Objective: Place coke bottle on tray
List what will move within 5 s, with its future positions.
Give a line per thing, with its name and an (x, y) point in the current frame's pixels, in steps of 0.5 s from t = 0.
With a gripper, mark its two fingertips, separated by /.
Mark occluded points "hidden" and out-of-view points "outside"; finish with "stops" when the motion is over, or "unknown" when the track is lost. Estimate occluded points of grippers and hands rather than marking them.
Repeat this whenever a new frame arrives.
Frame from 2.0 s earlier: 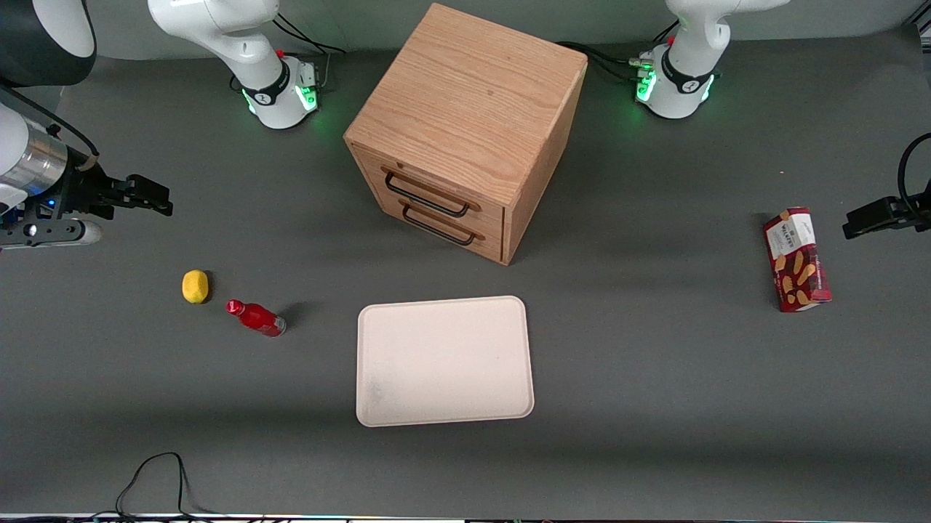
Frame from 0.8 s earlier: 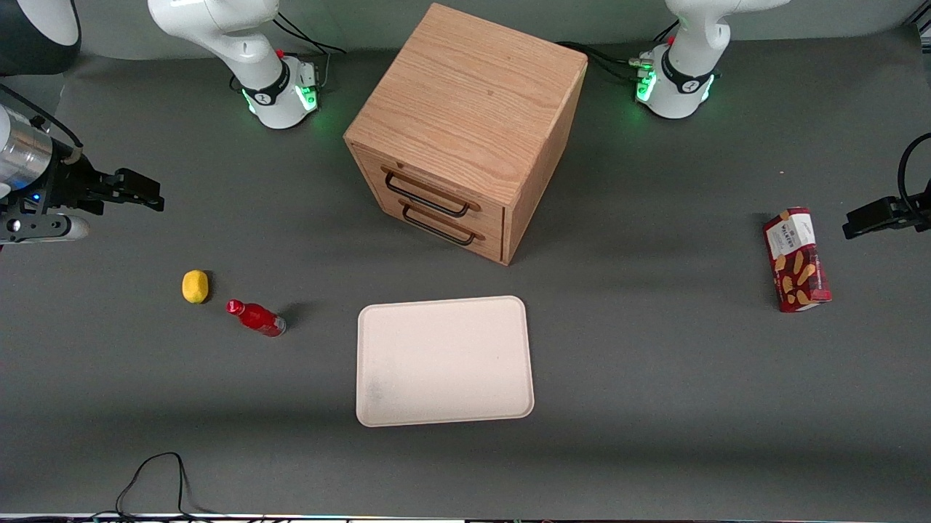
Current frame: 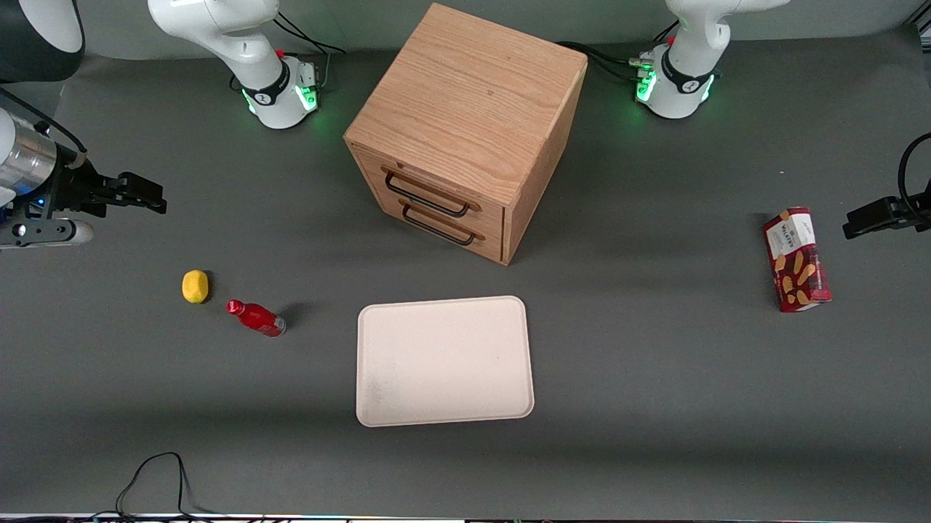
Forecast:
gripper: (109, 212)/(164, 209) (109, 210)/(164, 207) (116, 230)/(171, 226) (145, 277)/(197, 273) (178, 296)/(226, 292) (207, 301)/(251, 294) (215, 311)/(258, 303) (218, 315)/(260, 306) (223, 314)/(259, 306) (236, 312)/(250, 309) (233, 307)/(247, 304)

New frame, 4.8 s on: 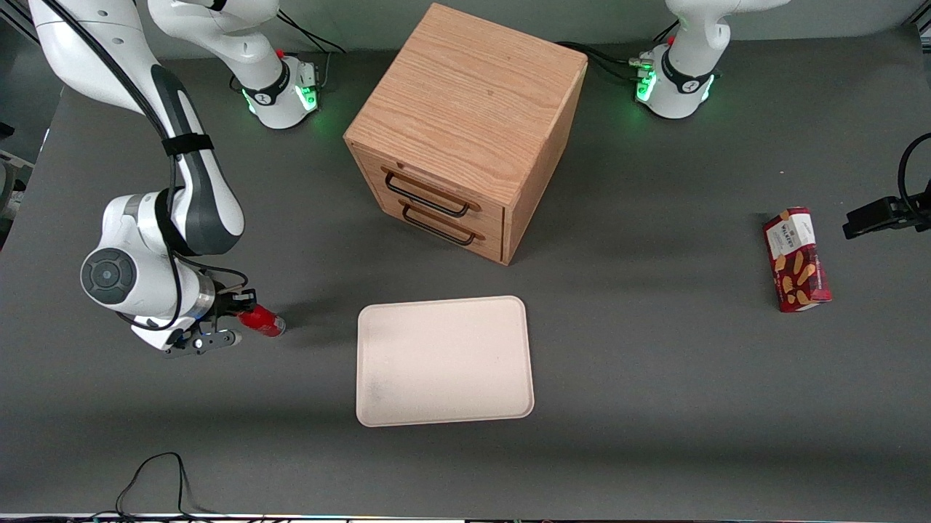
red coke bottle: (258, 318) (237, 301) (196, 272) (251, 305) (305, 339) (346, 369) (364, 388) (367, 394) stops
gripper: (236, 312)/(250, 308) (211, 295)/(227, 292) (157, 260)/(175, 257) (167, 266)/(186, 263) (278, 327)/(294, 326) (326, 359)/(341, 358) (340, 377)/(355, 376) (346, 381)/(361, 381) (339, 383)/(368, 384) (330, 383)/(373, 384) (316, 373)/(361, 374)

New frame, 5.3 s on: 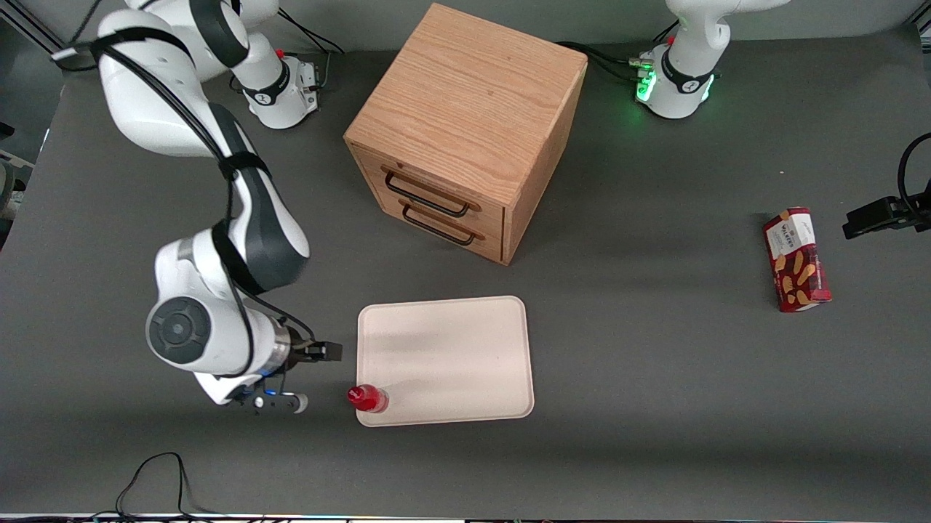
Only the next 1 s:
gripper: (288, 355)/(334, 355) (217, 303)/(266, 300) (171, 251)/(222, 249)

